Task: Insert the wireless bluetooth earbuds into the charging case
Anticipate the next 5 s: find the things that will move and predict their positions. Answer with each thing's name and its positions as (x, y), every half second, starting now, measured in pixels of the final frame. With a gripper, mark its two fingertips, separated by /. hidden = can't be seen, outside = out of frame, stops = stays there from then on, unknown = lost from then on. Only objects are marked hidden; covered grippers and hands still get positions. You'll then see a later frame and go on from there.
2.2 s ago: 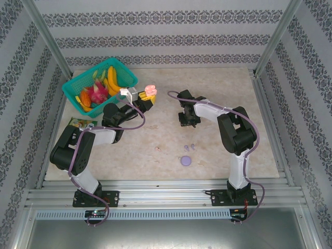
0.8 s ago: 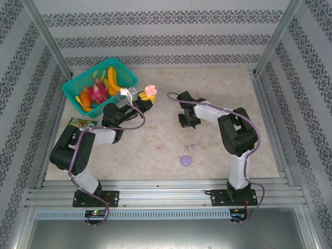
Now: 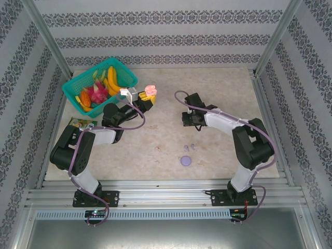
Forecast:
pink charging case: (150, 90) (153, 89) (156, 88) (158, 87) stops
pink earbud: hidden hidden hidden (165, 77) (162, 79) (160, 82) stops
robot's left gripper: (153, 94)/(155, 96) (153, 94)/(155, 97) (158, 92)/(159, 95) (160, 90)/(162, 93) stops
robot's right gripper: (187, 121)/(188, 121) (183, 98)/(185, 98) (173, 81)/(175, 81) (166, 78)/(167, 78) (161, 81)/(163, 81) (161, 84)/(162, 83) stops

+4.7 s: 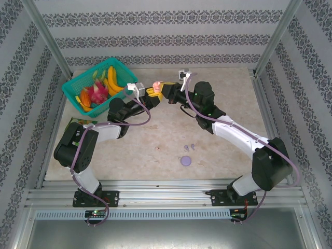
robot's right gripper: (160, 85)/(162, 85) (161, 85)/(162, 85) (161, 84)/(162, 84) (161, 84)/(162, 83) (162, 85)/(163, 85) (162, 86)/(163, 85) (163, 87)/(164, 86) (164, 85)/(165, 85) (165, 87)/(166, 87) (165, 88)/(168, 86) (176, 84)/(184, 82)

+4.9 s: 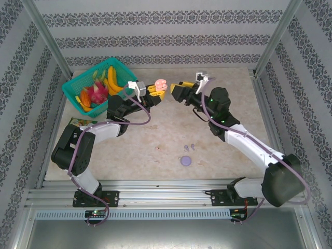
pink charging case: (161, 86) (160, 86) (151, 84) (148, 85) stops
pink earbud: (163, 85) (163, 86) (155, 85) (151, 85) stops
robot's left gripper: (163, 88)/(164, 91) (162, 89)/(163, 92) (153, 87)/(155, 90) (150, 87)/(152, 90) stops
robot's right gripper: (172, 85)/(180, 84) (179, 101)/(188, 101) (161, 143)/(170, 141) (155, 150)/(163, 145) (154, 151)/(161, 146) (155, 151)/(161, 147) (156, 150)/(160, 147) (157, 149)/(159, 148) (162, 148)/(163, 147) (169, 137)/(170, 136) (169, 140)/(170, 139)

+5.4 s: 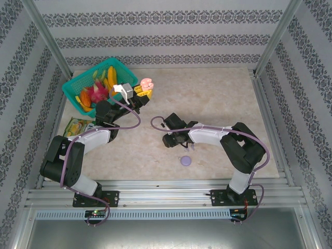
robot's right gripper: (167, 142)/(172, 139) (166, 141)/(173, 138) (165, 142)/(172, 139) (167, 141)/(172, 139) (166, 142)/(171, 140) (166, 142)/(170, 140) (167, 142)/(170, 141) (171, 143)/(173, 142) (173, 133)/(176, 133) (180, 106)/(183, 106) (171, 77)/(174, 76)

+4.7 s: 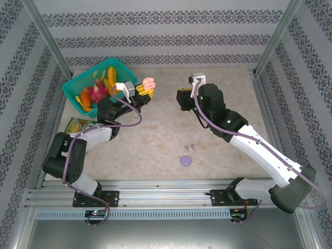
pink charging case: (149, 84) (154, 83) (156, 82) stops
pink earbud: (152, 84) (156, 83) hidden hidden hidden hidden hidden hidden hidden hidden (161, 83)
robot's left gripper: (151, 87)/(153, 89) (157, 86)/(159, 89) (159, 85)/(161, 88) stops
robot's right gripper: (179, 91)/(182, 91) (164, 77)/(167, 76) (158, 74)/(160, 74) (155, 77)/(157, 76) (155, 77)/(158, 77) (155, 78)/(157, 77) (155, 79)/(157, 78) (154, 81)/(157, 80) (153, 82)/(157, 79) (149, 83)/(157, 79) (166, 66)/(174, 65)

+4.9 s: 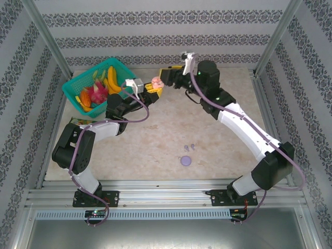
pink charging case: (158, 82) (160, 86) (163, 87) (165, 89) (165, 92) (166, 102) (164, 110) hidden (164, 111) stops
pink earbud: (161, 82) (163, 86) (166, 87) (168, 90) hidden hidden hidden hidden hidden hidden hidden
pink earbud: (156, 84) (158, 87) (160, 88) (163, 91) hidden hidden hidden hidden hidden hidden hidden
robot's left gripper: (160, 86)/(161, 88) (162, 90)/(164, 92) (165, 91)/(166, 93) (166, 92)/(167, 94) (166, 92)/(167, 94) (167, 107)/(168, 107) (164, 116)/(166, 115) (159, 118)/(166, 112) (143, 109)/(158, 104) (124, 109)/(140, 104) (119, 112)/(132, 103)
robot's right gripper: (160, 71)/(169, 69) (166, 71)/(169, 72) (161, 82)/(164, 83) (169, 82)/(173, 82) (173, 84)/(177, 85) (189, 96)/(193, 97) (189, 100)/(194, 102) (187, 101)/(195, 103) (179, 129)/(192, 130) (180, 156)/(195, 156) (182, 161)/(195, 162)

